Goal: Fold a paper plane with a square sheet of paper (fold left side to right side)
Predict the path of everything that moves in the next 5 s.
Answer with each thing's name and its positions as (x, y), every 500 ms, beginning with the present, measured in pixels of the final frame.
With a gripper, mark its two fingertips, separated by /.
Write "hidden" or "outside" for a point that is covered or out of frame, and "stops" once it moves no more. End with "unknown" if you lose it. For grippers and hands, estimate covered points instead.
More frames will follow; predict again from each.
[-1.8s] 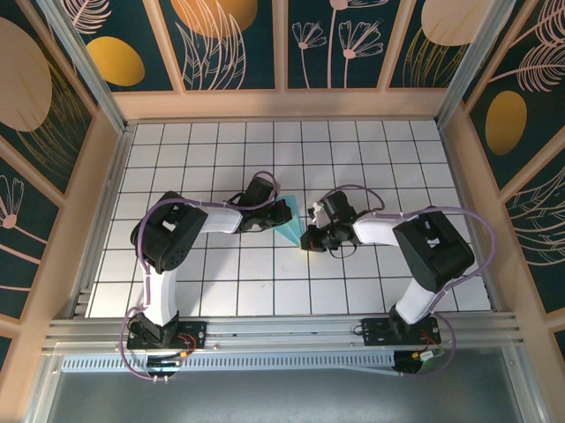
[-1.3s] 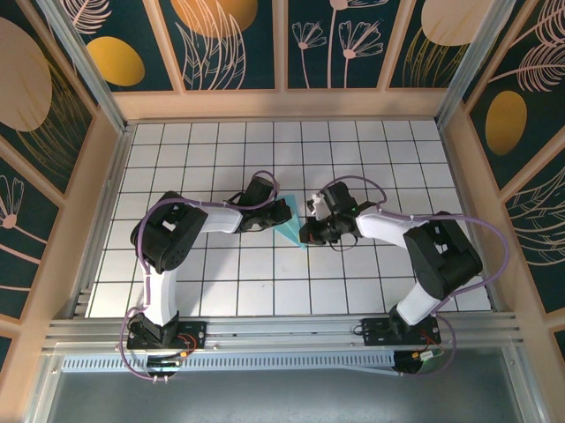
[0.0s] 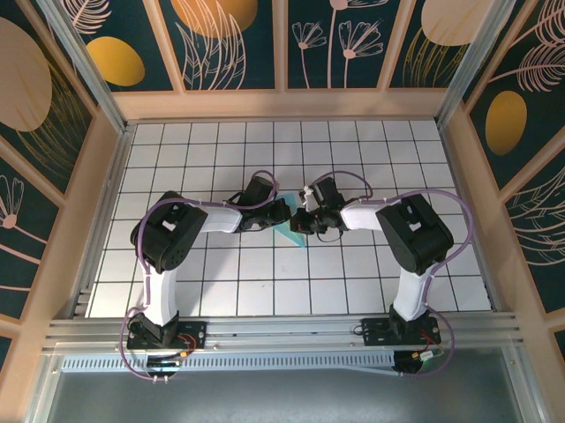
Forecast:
light blue folded paper: (286, 218) (286, 218) (286, 217) (286, 216) (285, 215) (287, 197) (288, 173) (283, 180) stops
robot's left gripper: (288, 215)/(288, 215) (288, 215)/(288, 215) (290, 195)/(296, 194) (255, 208)/(266, 205) (243, 214)/(254, 210) (238, 200)/(254, 193) (264, 175)/(273, 178) (278, 176)/(284, 178) (281, 176)/(284, 177) stops
robot's right gripper: (291, 229)/(291, 229) (299, 240)/(299, 240) (308, 222)/(316, 224) (298, 214)/(308, 214) (292, 212)/(295, 212) (298, 187)/(298, 187) (305, 172)/(305, 172) (300, 178)/(300, 178) (298, 179)/(298, 179) (297, 180)/(297, 180) (299, 176)/(299, 175)

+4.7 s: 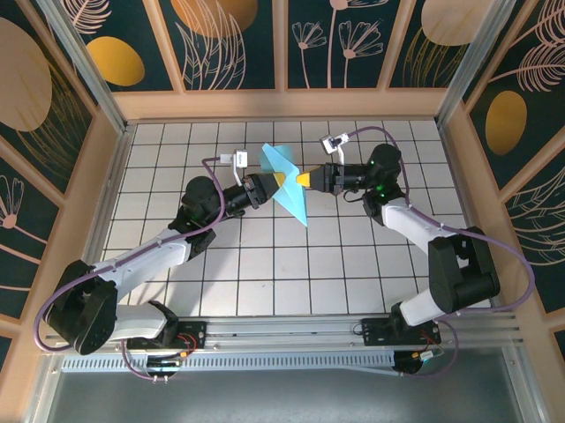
light blue folded paper: (285, 181) (284, 181) (283, 182) (283, 182) (284, 183) (288, 186) (291, 185) (295, 184) (304, 180) (318, 173) (317, 184)
robot's left gripper: (282, 175)/(283, 175) (282, 175)/(283, 175) (279, 178)/(279, 178) (279, 178)/(279, 178) (281, 179)/(281, 179) (286, 183)/(286, 183) (288, 185)/(288, 185) (277, 184)/(283, 184) (230, 198)/(246, 195) (198, 216)/(218, 207) (191, 222)/(213, 211)
robot's right gripper: (297, 180)/(297, 180) (307, 171)/(310, 167) (324, 179)/(335, 179) (317, 208)/(325, 208) (304, 220)/(307, 217) (300, 206)/(302, 204) (300, 200)/(302, 198) (304, 198)/(304, 198) (308, 177)/(308, 177) (322, 176)/(322, 176) (318, 202)/(318, 202)

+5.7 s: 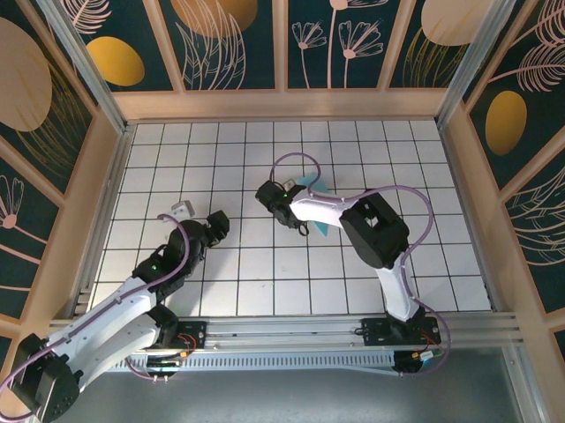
light blue folded paper: (316, 201) (317, 201) (317, 202) (317, 202) (317, 203) (308, 207) (292, 215) (284, 220) (285, 223) (285, 226) (286, 228)
robot's left gripper: (196, 225)/(219, 214) (226, 220)/(246, 210) (277, 196)/(291, 189) (297, 188)/(310, 181) (304, 188)/(309, 185) (301, 193)/(301, 193) (279, 197)/(279, 197) (275, 205)/(275, 205) (275, 206)/(275, 206) (275, 208)/(275, 208) (275, 210)/(276, 211)
robot's right gripper: (301, 215)/(313, 208) (305, 197)/(326, 192) (336, 184)/(359, 192) (346, 182)/(367, 194) (350, 183)/(370, 194) (349, 184)/(368, 194) (332, 186)/(347, 191) (303, 208)/(312, 204) (293, 221)/(297, 216) (293, 216)/(296, 212) (294, 209)/(295, 208)

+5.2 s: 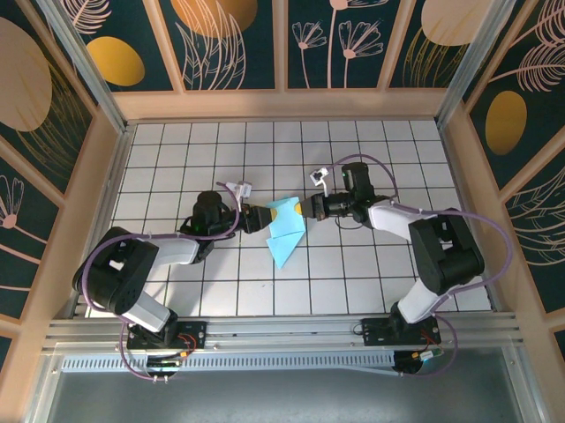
robot's left gripper: (269, 210)/(276, 212) (253, 203)/(263, 206) (281, 228)/(292, 234) (296, 233)/(308, 242) (287, 236)/(298, 244) (287, 237)/(294, 242) (287, 237)/(295, 243) (285, 231)/(298, 239) (283, 233)/(296, 242) (288, 233)/(291, 235) (289, 234)/(290, 234)
robot's right gripper: (295, 209)/(295, 209) (302, 201)/(302, 201) (307, 204)/(307, 205) (307, 204)/(307, 204) (307, 205)/(307, 205) (307, 205)/(307, 205) (307, 204)/(307, 204) (306, 203)/(306, 203) (306, 203)/(306, 203) (306, 203)/(306, 204) (311, 196)/(318, 200)

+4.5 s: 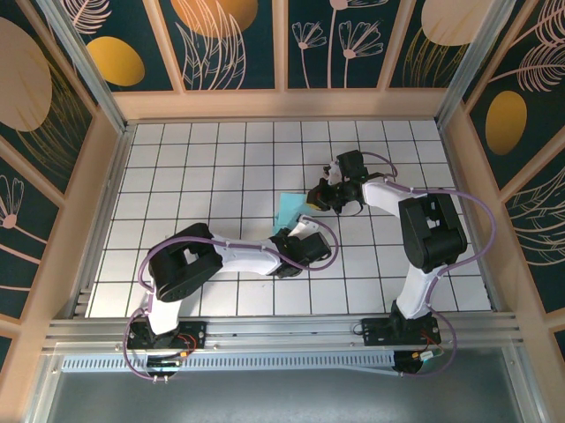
light blue folded paper: (291, 220) (292, 221) (292, 221) (293, 221) (297, 222) (301, 223) stops
robot's left gripper: (288, 233)/(291, 235) (289, 234)/(290, 234) (287, 227)/(288, 227) (289, 232)/(289, 232) (297, 230)/(297, 230) (302, 232)/(302, 232) (303, 234)/(304, 234) stops
robot's right gripper: (306, 203)/(306, 204) (312, 195)/(319, 199) (343, 184)/(355, 190) (330, 191)/(341, 196) (319, 202)/(330, 207) (315, 208)/(325, 213) (311, 213)/(318, 217) (309, 217)/(315, 221) (307, 217)/(313, 221) stops

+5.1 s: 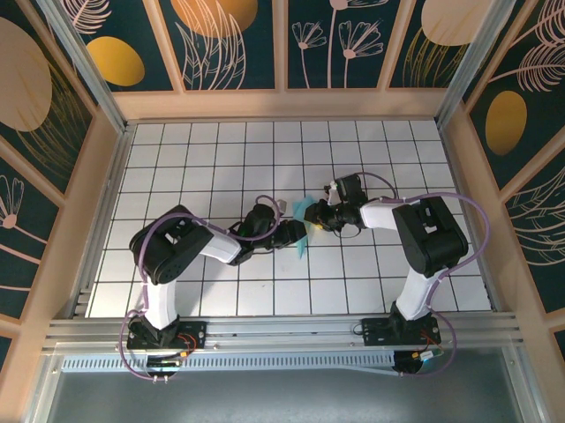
robot's left gripper: (301, 233)/(307, 230) (294, 226)/(301, 222) (299, 223)/(302, 222) stops
robot's right gripper: (305, 219)/(310, 222) (305, 219)/(311, 222) (305, 219)/(311, 222) (305, 219)/(311, 222) (305, 219)/(311, 222) (305, 219)/(311, 222) (306, 217)/(312, 221) (314, 212)/(314, 212) stops

